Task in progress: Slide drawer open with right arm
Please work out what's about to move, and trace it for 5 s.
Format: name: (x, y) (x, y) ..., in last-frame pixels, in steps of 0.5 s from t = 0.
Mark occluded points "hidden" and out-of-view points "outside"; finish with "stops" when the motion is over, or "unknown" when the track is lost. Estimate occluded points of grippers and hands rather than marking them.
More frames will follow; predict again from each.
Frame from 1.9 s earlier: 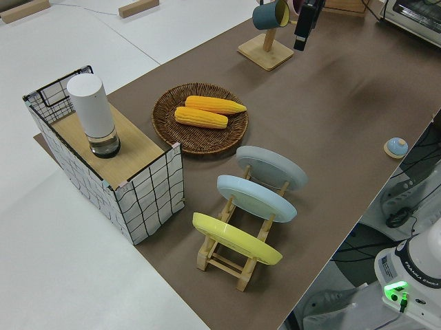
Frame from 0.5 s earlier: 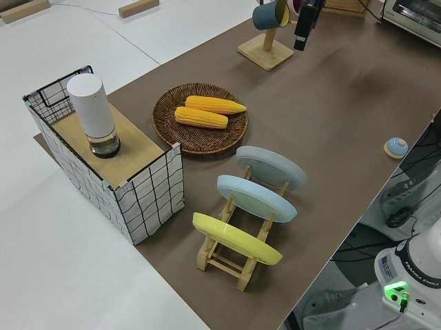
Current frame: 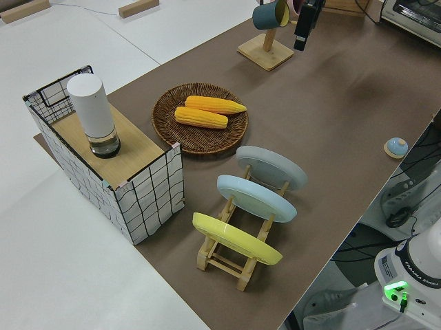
wooden drawer: (346, 3) (346, 3) (346, 3) (346, 3) (347, 3) (349, 4) (351, 4) (354, 4) (358, 5) stops

